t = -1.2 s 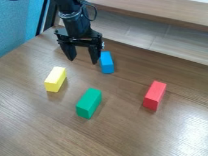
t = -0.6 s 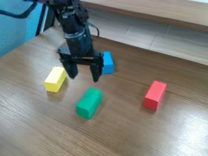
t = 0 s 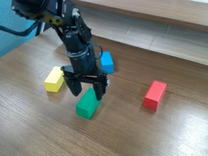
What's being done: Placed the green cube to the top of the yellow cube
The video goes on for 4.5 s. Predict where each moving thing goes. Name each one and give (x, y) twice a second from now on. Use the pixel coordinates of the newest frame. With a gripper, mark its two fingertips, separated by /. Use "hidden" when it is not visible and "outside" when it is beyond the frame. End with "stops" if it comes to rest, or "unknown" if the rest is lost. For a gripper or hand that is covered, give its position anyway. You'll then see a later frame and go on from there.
green block: (89, 103) (87, 103) (77, 92) (61, 71) (50, 67) (51, 68) (53, 70) stops
black robot gripper: (76, 96)/(99, 100) (72, 107)/(93, 112) (67, 102)/(84, 105) (52, 81)/(69, 82) (40, 78)/(58, 78) (41, 79)/(59, 79) (42, 81)/(61, 80) (48, 75)/(68, 76) (56, 65)/(78, 68) (63, 58)/(86, 62)

